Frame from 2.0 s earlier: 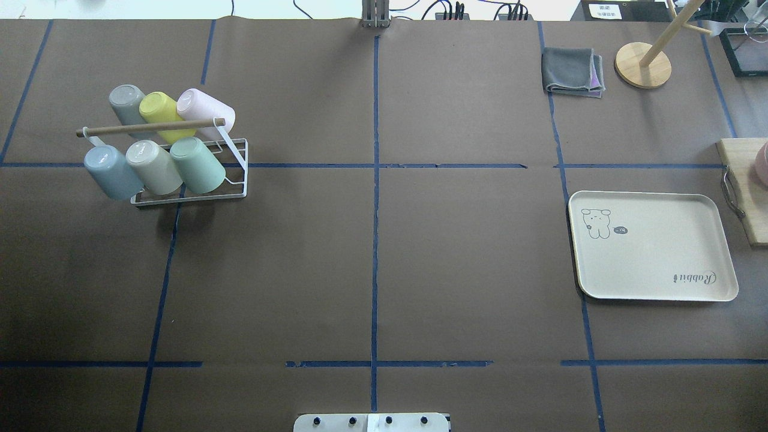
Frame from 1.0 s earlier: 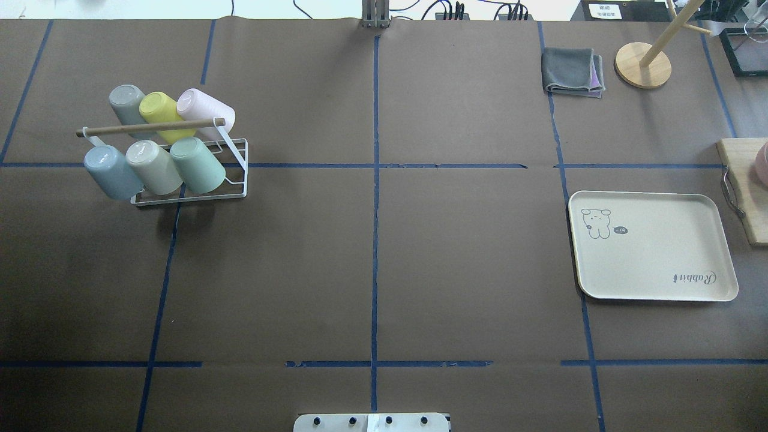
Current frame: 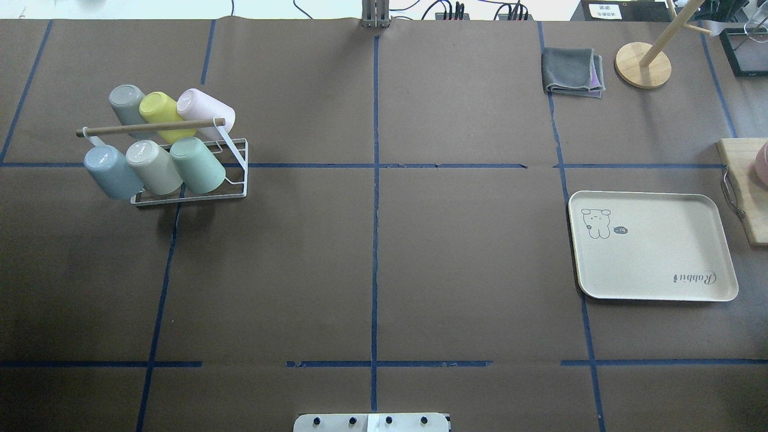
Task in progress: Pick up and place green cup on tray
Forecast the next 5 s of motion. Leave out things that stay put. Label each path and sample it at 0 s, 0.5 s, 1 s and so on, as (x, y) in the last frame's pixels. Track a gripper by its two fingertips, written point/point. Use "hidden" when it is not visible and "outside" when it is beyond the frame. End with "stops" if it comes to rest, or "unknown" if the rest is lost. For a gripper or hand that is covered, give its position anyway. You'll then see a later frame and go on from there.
cream tray with rabbit print: (652, 246) (652, 246) (652, 246) (652, 246) (652, 246) (652, 246) (654, 246) (657, 245) (652, 244) (642, 241) (627, 235)
robot's right gripper: outside outside (742, 209)/outside (723, 236)/(766, 238) (713, 250)/(756, 250) (713, 259)/(752, 259) (719, 261)/(743, 262) (724, 260)/(731, 260) (724, 258)/(728, 258) (719, 252)/(722, 252) (709, 238)/(712, 238)

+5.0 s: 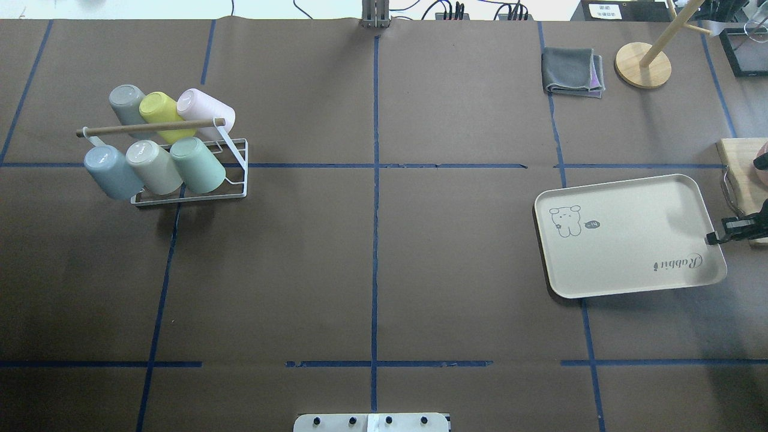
cream tray with rabbit print: (629, 236) (601, 210) (543, 165) (431, 178) (383, 220) (372, 243) stops
robot's left gripper: outside outside outside outside outside outside outside outside outside outside outside/(6, 144)
robot's right gripper: (710, 240)/(712, 240) (686, 215)/(688, 215) (620, 182)/(623, 183) (511, 199)/(514, 200) (457, 242)/(459, 242) (450, 255)/(453, 256) (433, 246)/(462, 251) (441, 221)/(482, 231) (464, 181)/(509, 196) (515, 146)/(563, 158) (571, 141)/(622, 145)

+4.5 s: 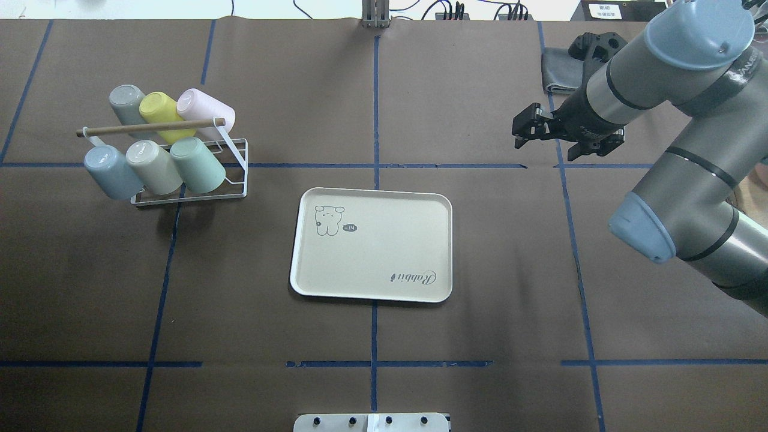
robot's left gripper: outside outside/(8, 144) (5, 56)/(14, 128) (78, 79)/(40, 133) (143, 118)/(90, 154) (182, 142)/(130, 172) (204, 158)/(154, 185) (220, 171)/(173, 196) (230, 166)/(186, 190) (220, 152)/(177, 176) (218, 152)/(175, 176)
robot's right gripper: (519, 145)/(567, 156) (573, 141)/(624, 144) (583, 141)/(634, 144) (584, 141)/(636, 144) (587, 144)/(638, 147) stops

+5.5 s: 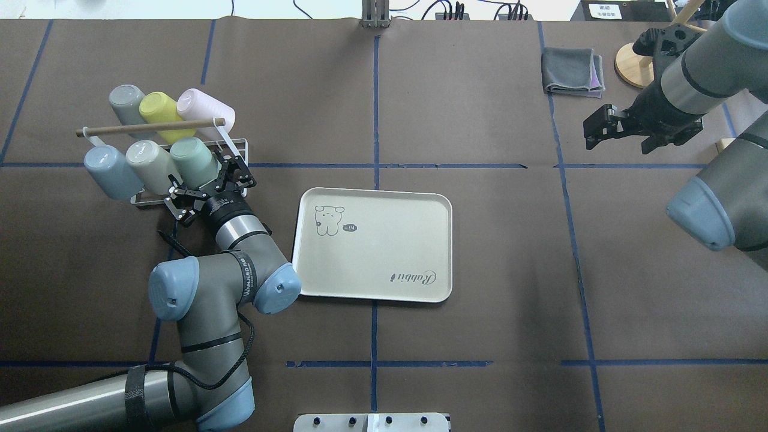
green cup: (196, 164) (195, 163) (193, 161) (189, 152) (185, 146) (181, 143) (179, 142) (170, 137) (158, 131) (148, 126) (145, 124)
robot's left gripper: (215, 152)/(174, 175) (213, 150)/(173, 173) (210, 149)/(174, 170) (205, 142)/(175, 160) (202, 134)/(171, 153) (199, 132)/(167, 150) (198, 130)/(167, 150) (190, 127)/(157, 147) (176, 113)/(142, 135) (154, 80)/(123, 109) (152, 104)/(149, 147)

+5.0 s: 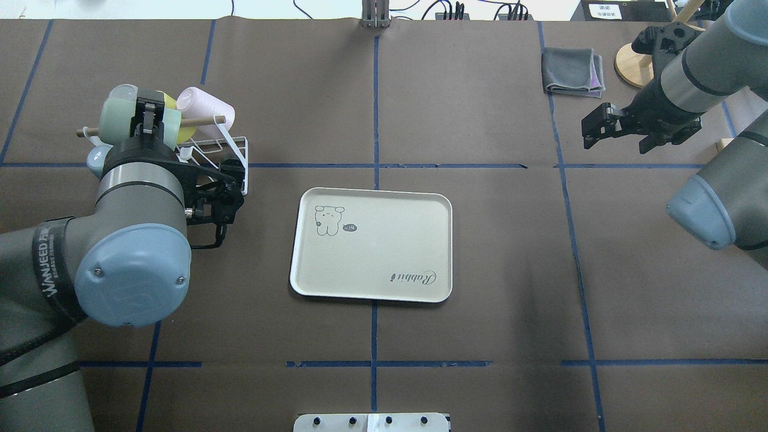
green cup: (139, 122) (210, 141) (281, 159) (318, 181) (341, 203) (355, 217) (364, 222) (369, 221) (370, 221) (377, 223) (376, 224)
robot's left gripper: (150, 100)/(144, 142) (196, 140)/(212, 182) (264, 150)/(289, 186) (326, 173)/(352, 201) (337, 193)/(360, 218) (351, 210)/(374, 232) (361, 213)/(385, 233) (364, 213)/(387, 233) (363, 212)/(388, 235) (361, 211)/(391, 237) (362, 207)/(395, 236)

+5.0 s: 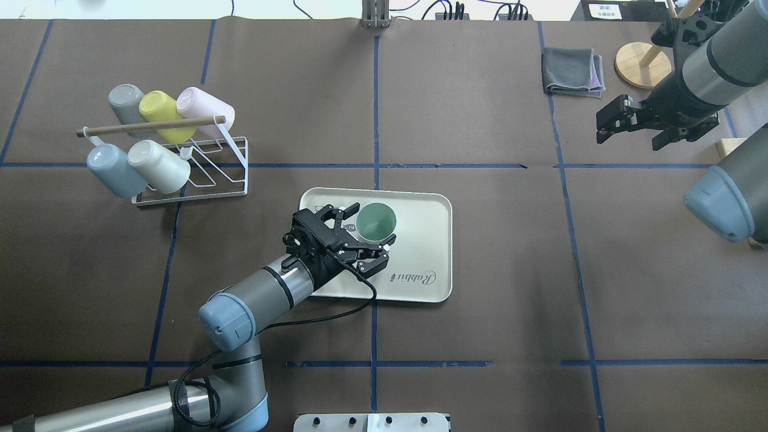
robot's left gripper: (362, 207)/(395, 236) (374, 188)/(412, 219) (364, 134)/(407, 167) (250, 67)/(291, 93) (0, 17)/(41, 41) outside outside outside outside outside outside
robot's right gripper: (599, 140)/(650, 146) (599, 137)/(651, 143) (604, 131)/(656, 138) (625, 117)/(677, 125) (685, 109)/(737, 113) (753, 109)/outside outside outside outside stops

